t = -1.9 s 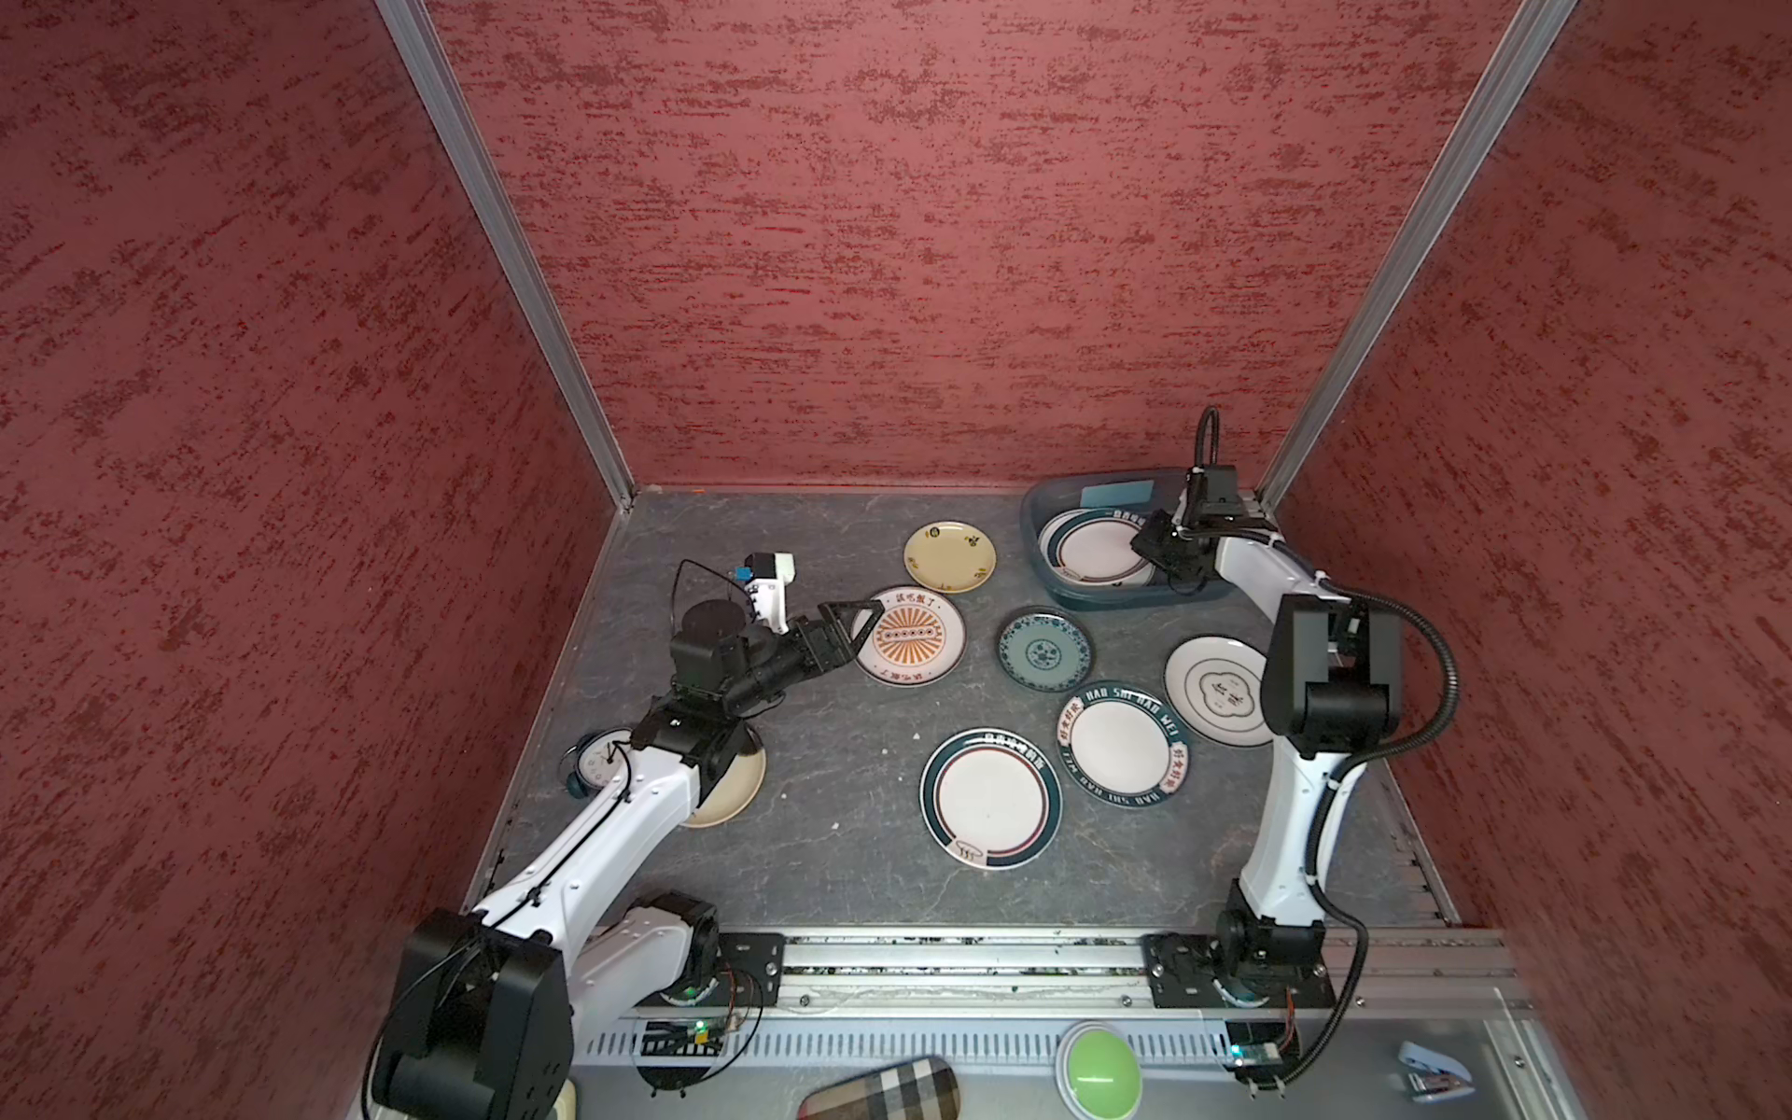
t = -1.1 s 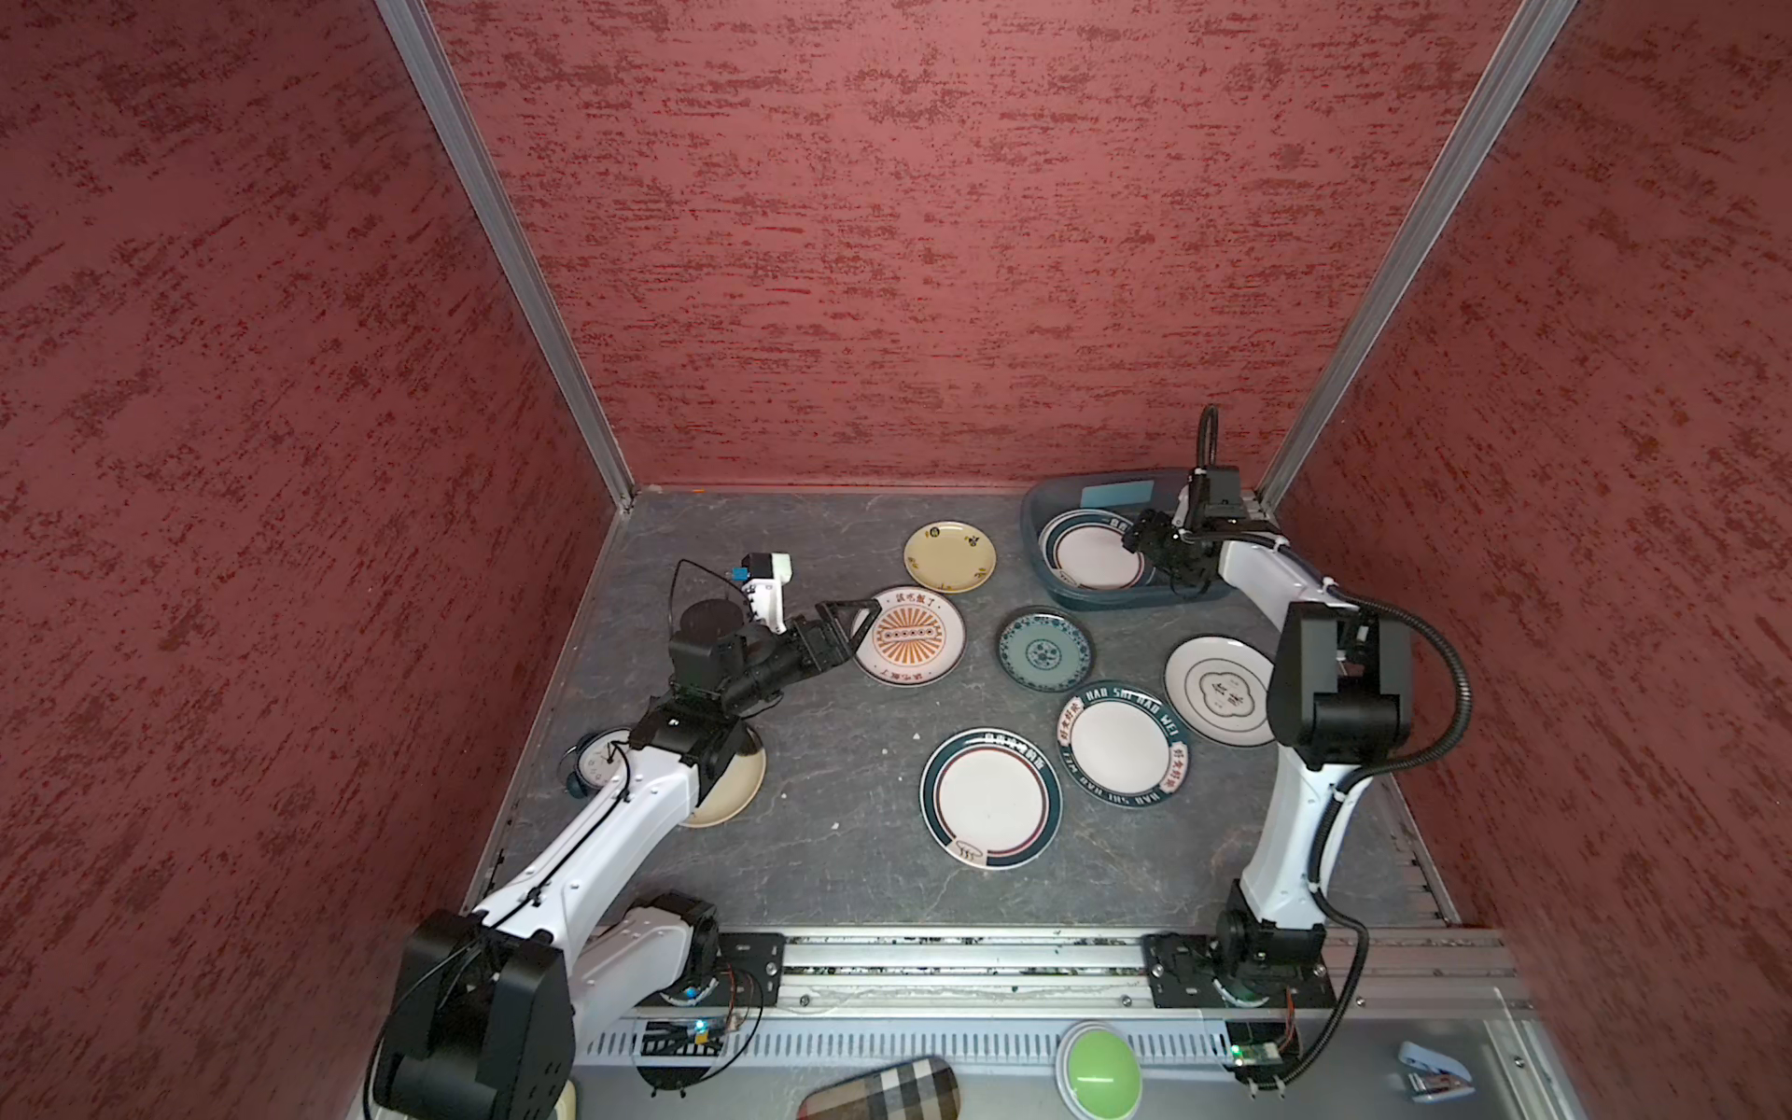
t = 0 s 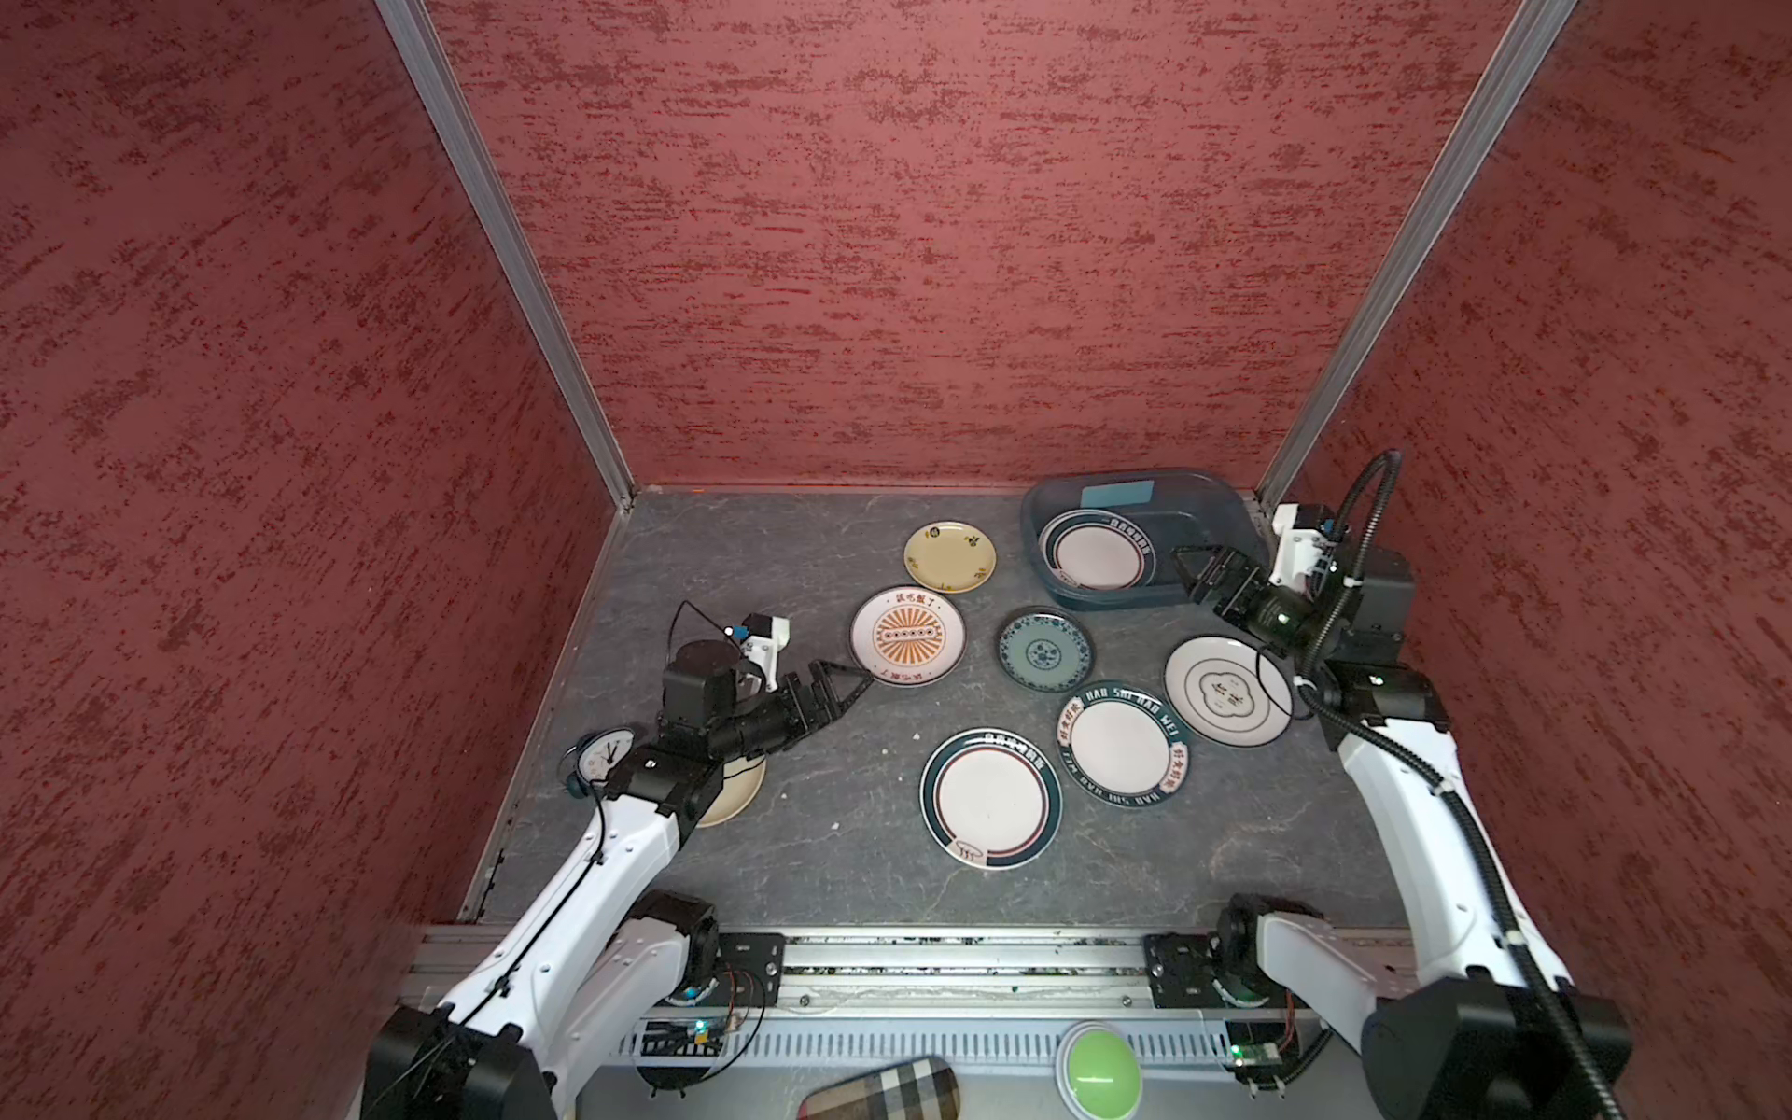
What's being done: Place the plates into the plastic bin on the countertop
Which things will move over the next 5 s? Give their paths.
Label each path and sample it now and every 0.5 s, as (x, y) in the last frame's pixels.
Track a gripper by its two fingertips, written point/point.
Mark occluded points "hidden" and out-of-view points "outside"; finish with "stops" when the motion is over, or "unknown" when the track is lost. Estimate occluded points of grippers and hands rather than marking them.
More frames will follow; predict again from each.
green and red rimmed plate: (991, 798) (991, 798) (991, 798) (991, 798) (991, 798) (991, 798) (993, 798) (994, 796) (979, 780) (947, 715) (948, 652)
robot's left gripper: (833, 701)/(870, 677) (855, 734)/(894, 711) (887, 741)/(928, 722) (893, 770)/(934, 750) (911, 771)/(939, 757) (927, 774)/(949, 765) (941, 774)/(952, 770) (944, 776)/(946, 775) (926, 772)/(928, 771) (889, 693)/(890, 692) (890, 642)/(892, 641)
robot's right gripper: (1174, 551)/(1218, 579) (1138, 624)/(1173, 651) (1131, 667)/(1166, 696) (1133, 661)/(1162, 693) (1131, 665)/(1156, 698) (1132, 663)/(1156, 697) (1132, 663)/(1156, 698) (1133, 663)/(1156, 699) (1130, 665)/(1151, 701) (1129, 663)/(1149, 698) (1096, 648)/(1113, 674)

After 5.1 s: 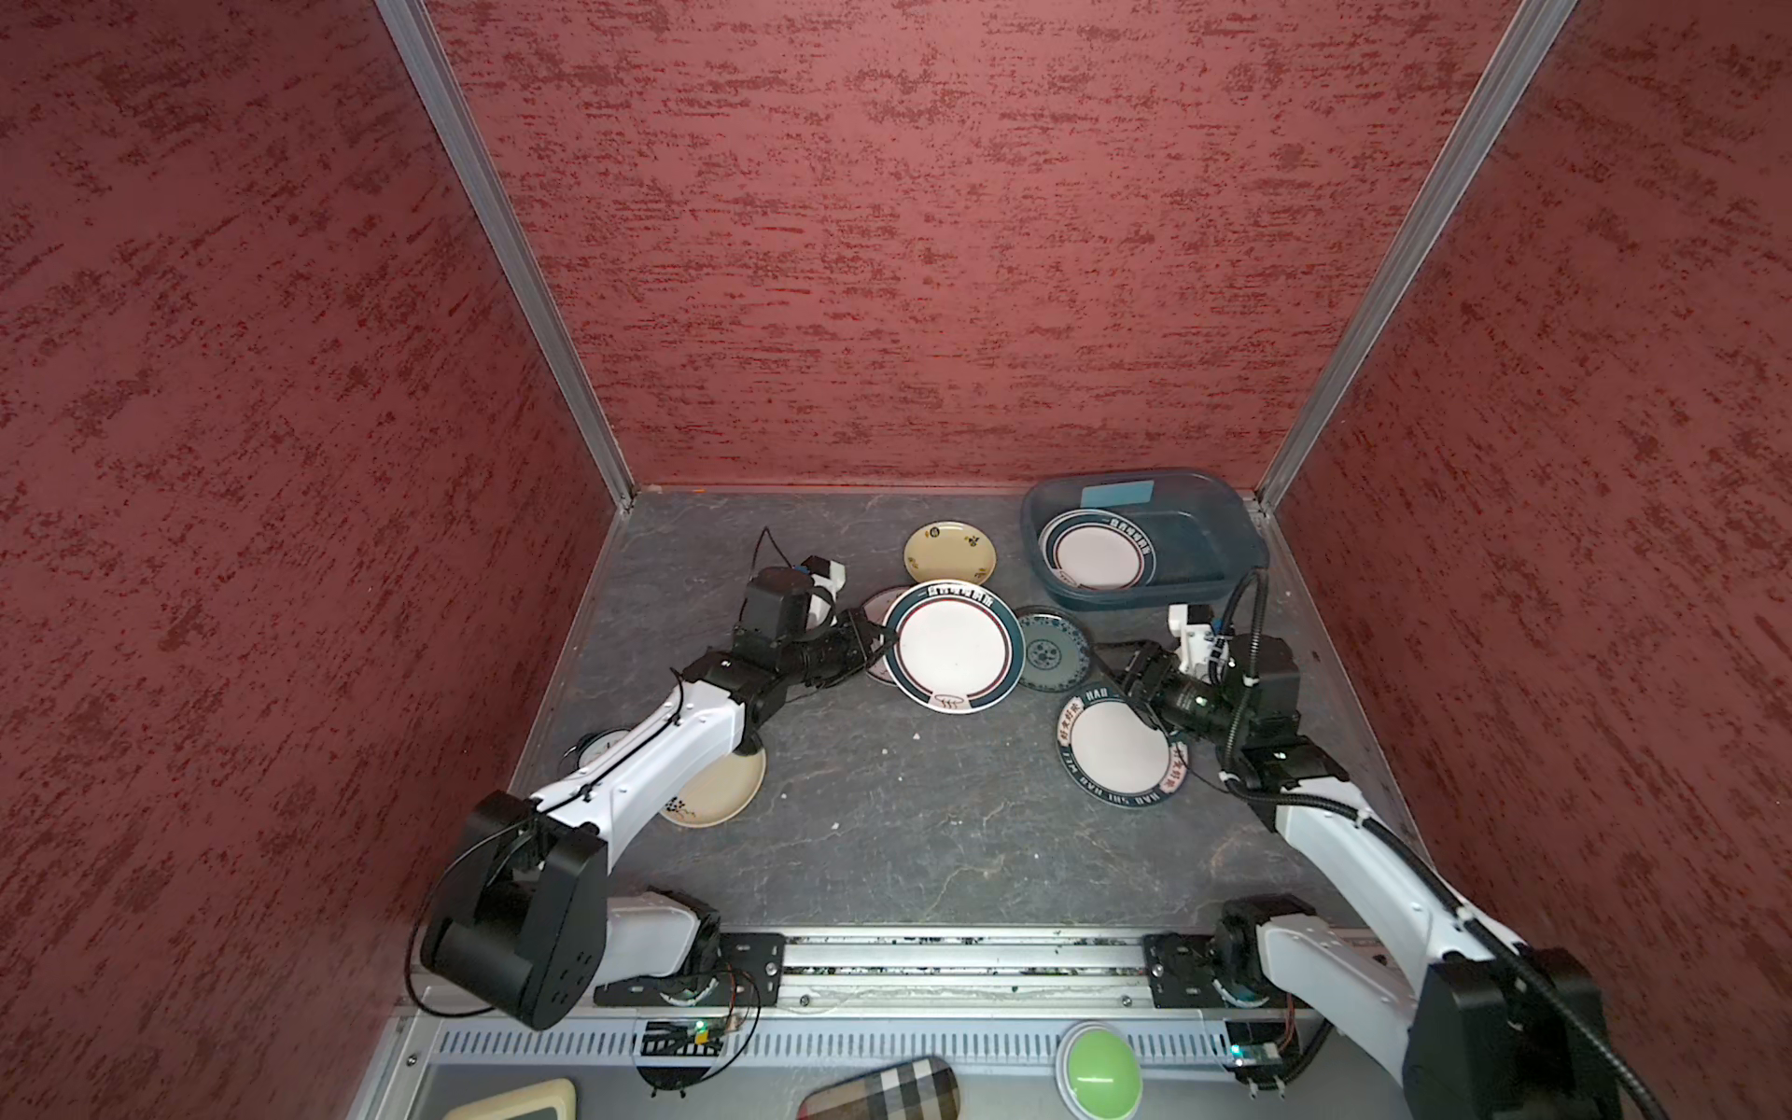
green and red rimmed plate: (952, 647) (981, 649) (989, 640) (1020, 606) (1064, 572) (1116, 544) (1118, 541) (1111, 554) stops
robot's left gripper: (894, 637)/(896, 636) (924, 632)/(925, 631) (926, 633)/(928, 633) (905, 629)/(949, 609) (894, 647)/(939, 630) stops
robot's right gripper: (1087, 649)/(1103, 673) (1039, 637)/(1052, 653) (1037, 637)/(1037, 637) (1050, 632)/(1050, 633) (1134, 555)/(1135, 556) (1168, 549)/(1169, 551) (1170, 539)/(1171, 540) (1160, 554)/(1161, 555) (1158, 549)/(1159, 549) (1150, 547)/(1162, 558) (1137, 538)/(1169, 560)

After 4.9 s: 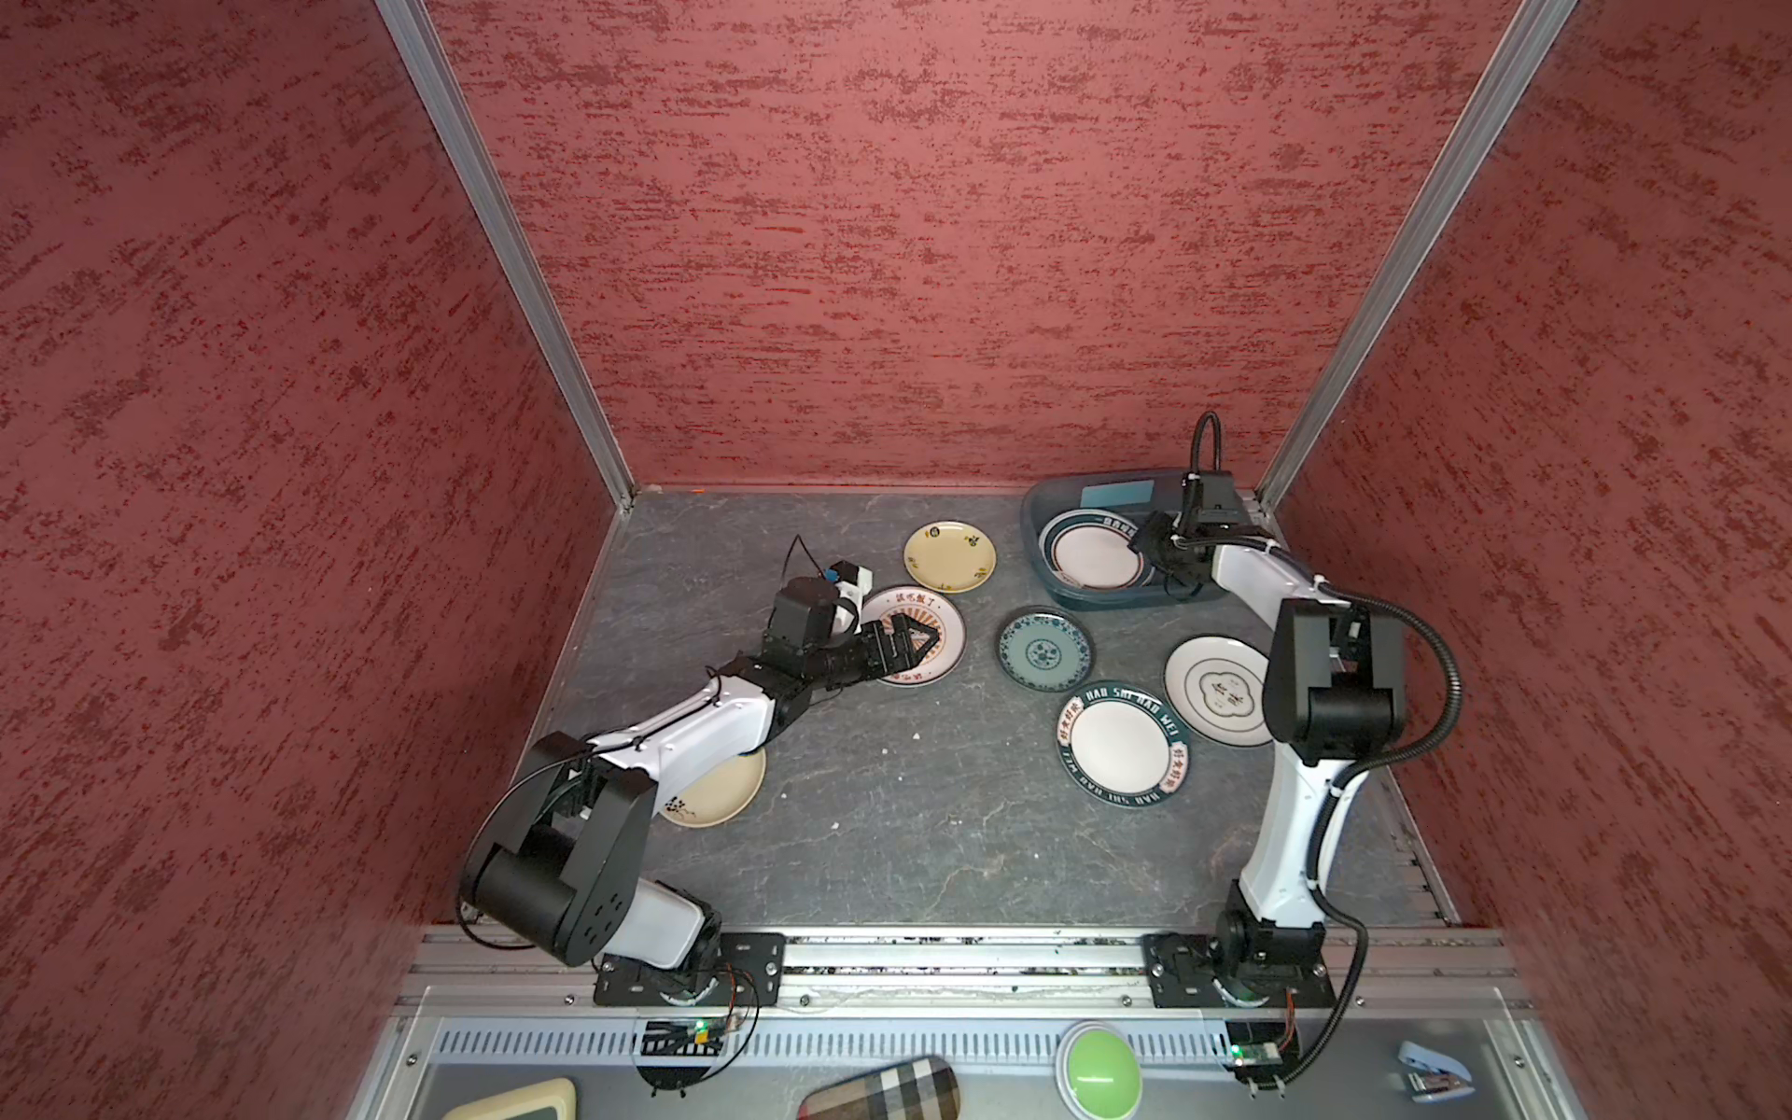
robot's left gripper: (891, 649)/(937, 635) (891, 649)/(937, 635) (890, 650)/(937, 636) (899, 655)/(947, 643) (914, 662)/(960, 651) (938, 668)/(983, 659) (937, 659)/(982, 651) stops
robot's right gripper: (1138, 539)/(1168, 560) (1142, 530)/(1177, 553) (1187, 520)/(1235, 550) (1185, 630)/(1235, 668) (1161, 687)/(1206, 731) (1165, 718)/(1214, 767) (1153, 742)/(1201, 792) (1145, 741)/(1190, 789) (1145, 747)/(1177, 782) (1153, 765)/(1168, 782) (1157, 771)/(1166, 781)

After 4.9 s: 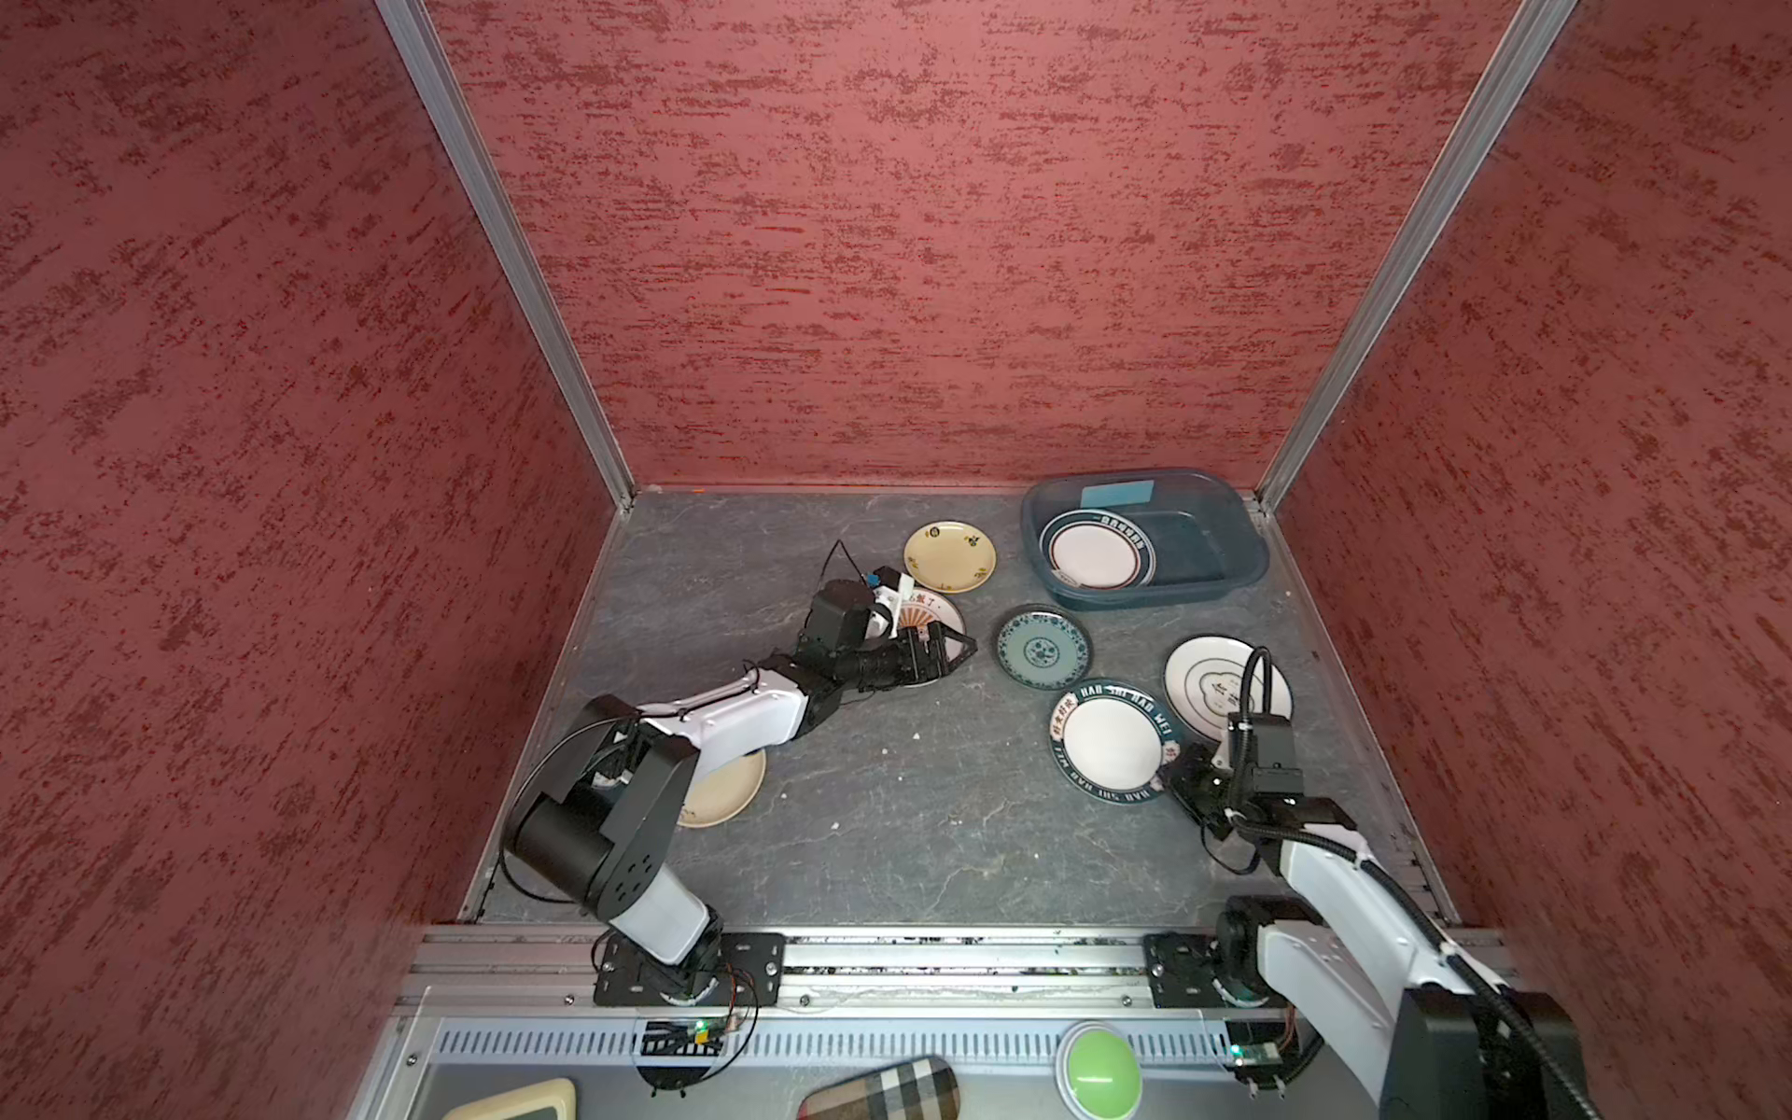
plate with lettered green rim: (1114, 742) (1111, 738) (1109, 733) (1110, 731) (1121, 707) (1130, 653) (1135, 591) (1127, 535) (1104, 541) stops
robot's left gripper: (931, 657)/(974, 646) (924, 659)/(968, 646) (921, 661)/(965, 647) (919, 662)/(964, 648) (899, 659)/(946, 642) (890, 646)/(933, 635) stops
robot's right gripper: (1157, 771)/(1166, 781) (1161, 769)/(1166, 775) (1164, 760)/(1167, 763) (1166, 755)/(1167, 757) (1176, 732)/(1177, 734) (1195, 671)/(1197, 673) (1187, 619)/(1188, 621) (1185, 543)/(1186, 545) (1147, 560)/(1148, 562) (1144, 560)/(1145, 561) (1141, 532)/(1157, 558)

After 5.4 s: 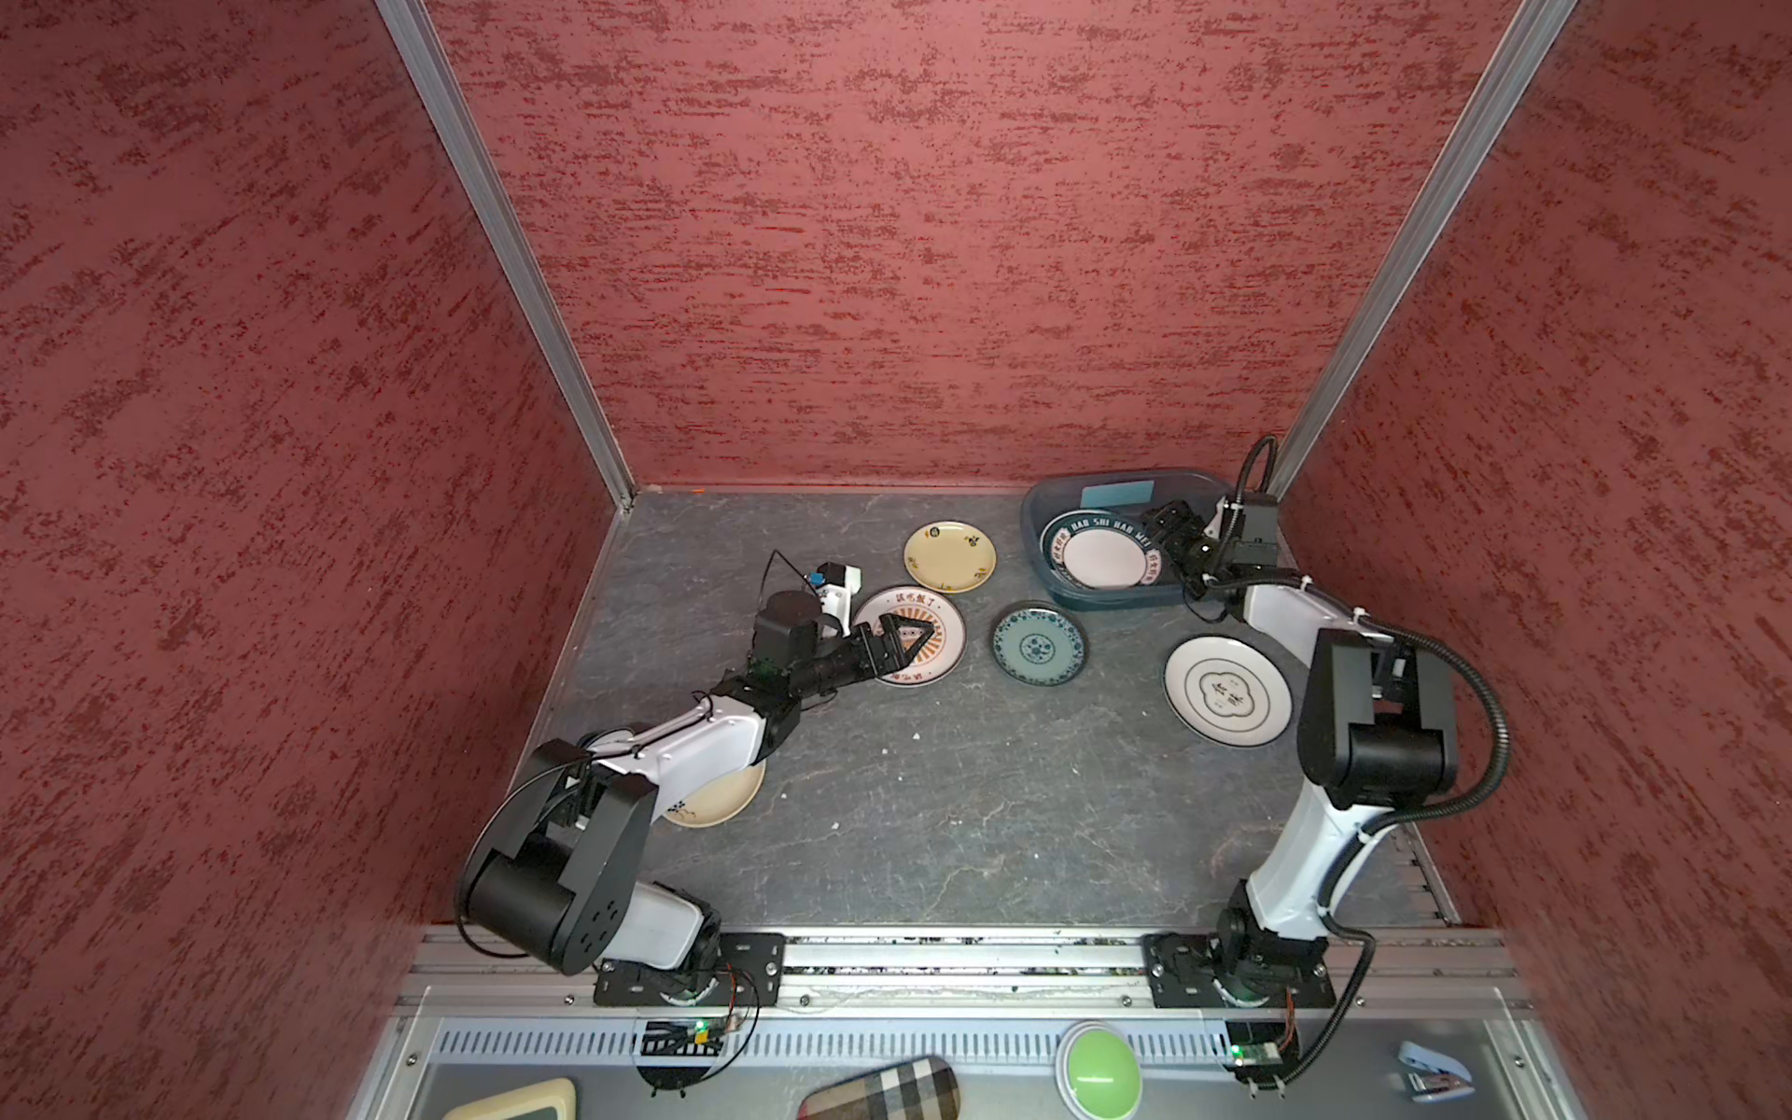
robot's left gripper: (891, 640)/(930, 628) (890, 640)/(930, 627) (887, 641)/(927, 628) (885, 642)/(924, 627) (876, 640)/(916, 623) (861, 643)/(903, 622) (833, 648)/(878, 621) (831, 661)/(873, 629) (847, 665)/(871, 641) (858, 655)/(869, 644) (860, 651)/(861, 650)
robot's right gripper: (1148, 516)/(1178, 560) (1153, 514)/(1190, 555) (1146, 514)/(1185, 552) (1140, 517)/(1179, 554) (1175, 472)/(1220, 512) (1198, 516)/(1243, 559) (1203, 583)/(1234, 626) (1167, 638)/(1189, 674) (1162, 654)/(1178, 690) stops

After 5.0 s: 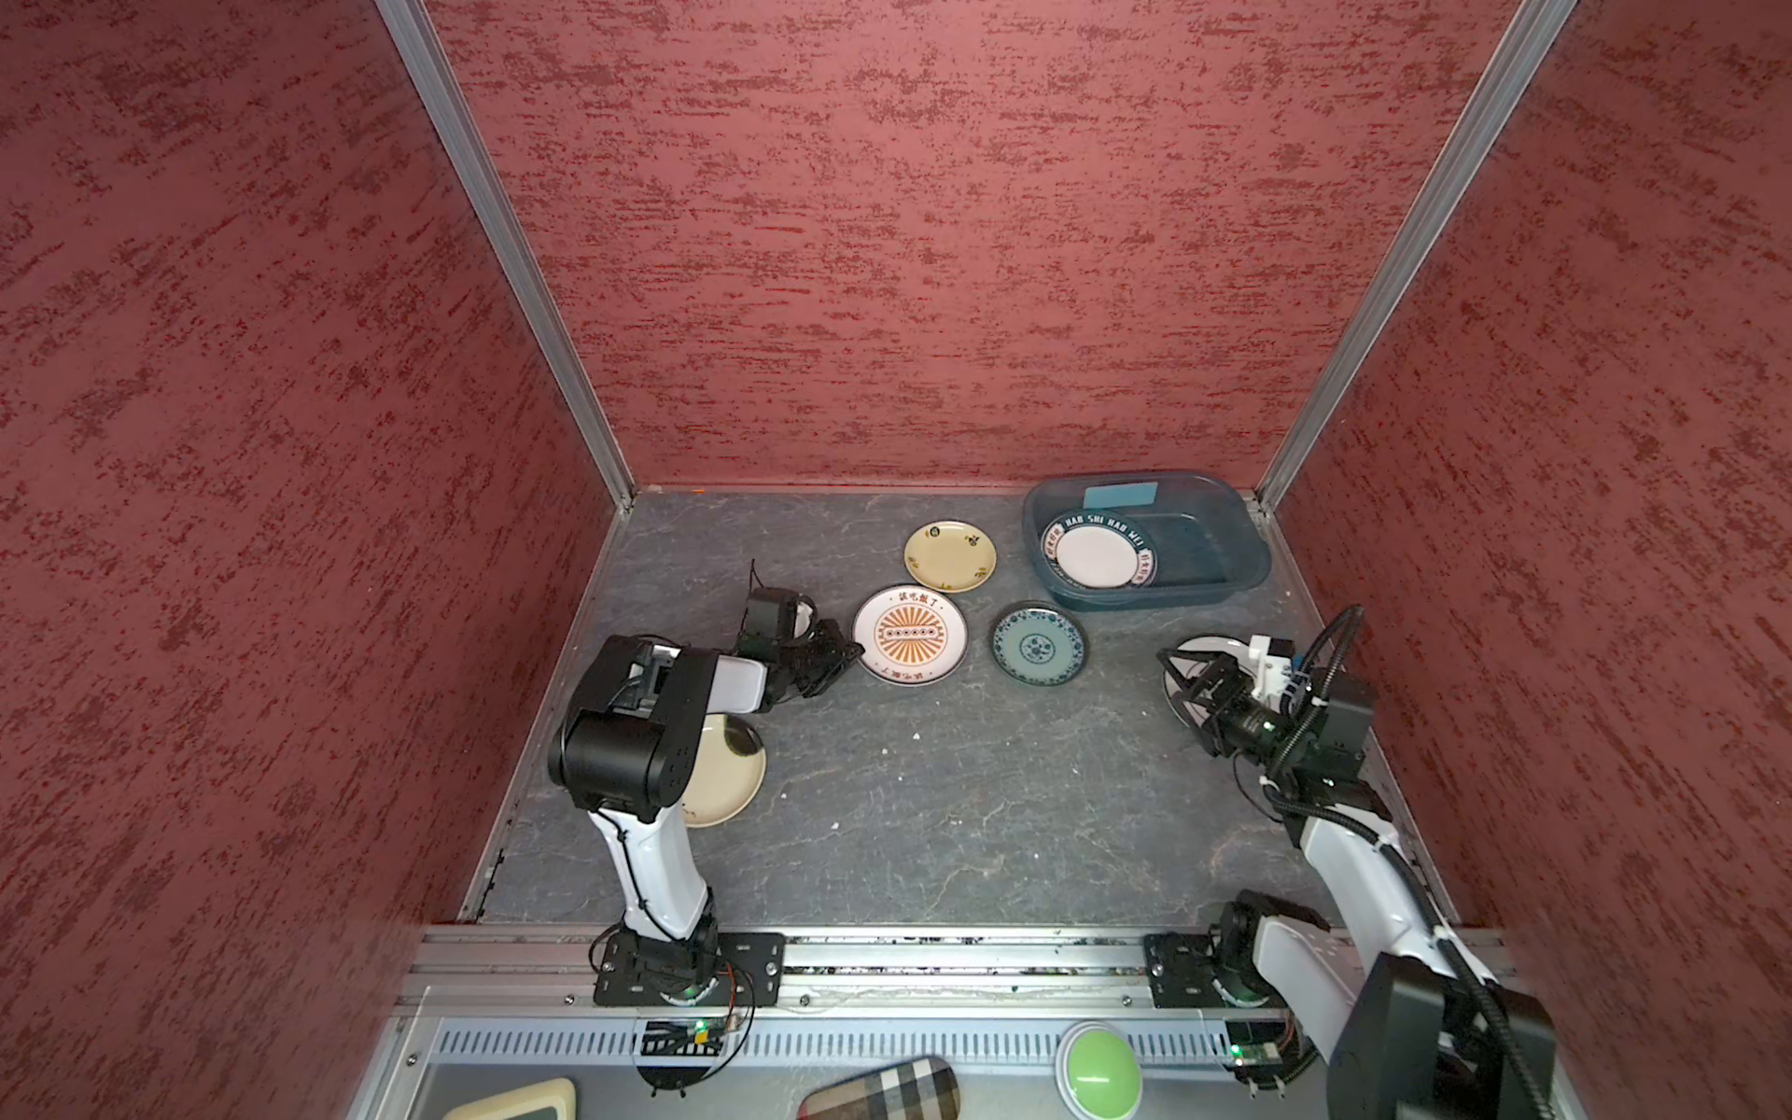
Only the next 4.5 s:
orange sunburst plate: (910, 633) (910, 627) (955, 609) (999, 623) (1018, 614) (1056, 567) (1091, 529) (1116, 529) (1117, 536) (1107, 540)
robot's left gripper: (860, 651)/(861, 650) (860, 643)/(861, 642) (902, 623)/(903, 622) (938, 634)/(939, 634) (938, 636)/(940, 634) (906, 642)/(950, 621) (875, 622)/(921, 601) (866, 626)/(909, 603) (842, 636)/(882, 609) (840, 641)/(880, 613)
robot's right gripper: (1160, 652)/(1173, 693) (1134, 633)/(1152, 667) (1078, 625)/(1094, 649) (1061, 630)/(1070, 643) (1057, 631)/(1057, 631) (1069, 604)/(1070, 605) (1166, 526)/(1167, 526) (1182, 529)/(1183, 530) (1175, 533)/(1176, 534) (1157, 549)/(1158, 550)

